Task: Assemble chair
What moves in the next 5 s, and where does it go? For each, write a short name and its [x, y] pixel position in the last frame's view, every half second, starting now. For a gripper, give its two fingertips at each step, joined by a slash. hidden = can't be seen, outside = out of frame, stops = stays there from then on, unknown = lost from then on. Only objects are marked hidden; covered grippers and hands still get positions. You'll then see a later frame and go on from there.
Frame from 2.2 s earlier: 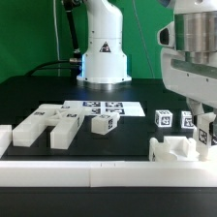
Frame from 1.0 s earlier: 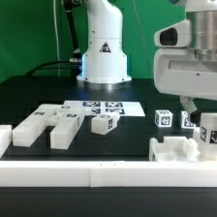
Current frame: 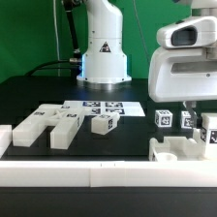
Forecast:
gripper: [199, 128]/outside [205, 128]/outside [199, 129]/outside [202, 128]/outside [205, 127]/outside [201, 122]/outside [194, 125]/outside [196, 128]/outside [196, 130]/outside [206, 129]/outside [203, 128]/outside

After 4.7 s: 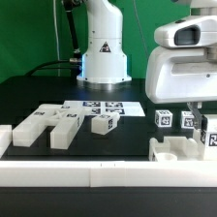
gripper: [205, 128]/outside [202, 127]/outside [204, 126]/outside [204, 125]/outside [193, 124]/outside [190, 126]/outside [193, 130]/outside [198, 131]/outside [204, 130]/outside [203, 129]/outside [203, 128]/outside

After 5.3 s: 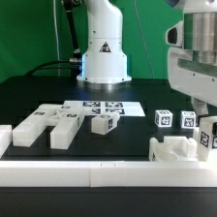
gripper: [206, 127]/outside [205, 126]/outside [199, 125]/outside [195, 129]/outside [192, 132]/outside [203, 132]/outside [202, 131]/outside [202, 130]/outside [205, 128]/outside [199, 127]/outside [196, 129]/outside

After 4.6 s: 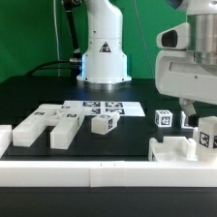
white chair leg: [209, 139] [209, 139] [209, 139] [210, 139] [207, 139] [203, 139] [198, 138] stops
white chair seat: [181, 153] [181, 153] [181, 153] [180, 153] [179, 152] [177, 151] [174, 151] stops
gripper: [197, 127]/outside [196, 129]/outside [195, 131]/outside [198, 132]/outside [205, 132]/outside [194, 131]/[215, 133] [181, 129]/[215, 134] [161, 104]/[206, 108] [160, 105]/[205, 109] [113, 95]/[151, 98] [110, 96]/[146, 99]

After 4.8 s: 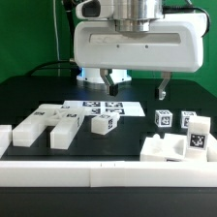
gripper: [116, 95]/[155, 98] [87, 101]/[118, 105] [85, 102]/[115, 106] [78, 106]/[102, 110] [81, 105]/[106, 108] [83, 105]/[107, 109] [86, 109]/[112, 112] [87, 112]/[113, 114] [88, 112]/[115, 115] [90, 117]/[116, 122] [91, 121]/[117, 126]

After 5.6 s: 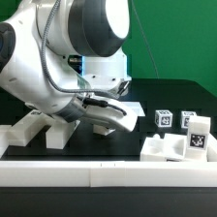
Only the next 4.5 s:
white chair leg: [107, 124] [110, 111] [113, 103] [117, 96] [126, 94] [140, 92] [153, 93] [159, 94] [157, 99] [163, 107]
gripper: [97, 124]/[109, 126] [99, 112]/[111, 115] [107, 91]/[121, 92] [107, 97]/[121, 97] [117, 87]/[132, 87] [130, 83]/[148, 82] [140, 85]/[158, 84] [149, 82]/[169, 81] [145, 89]/[165, 89] [153, 92]/[174, 92]

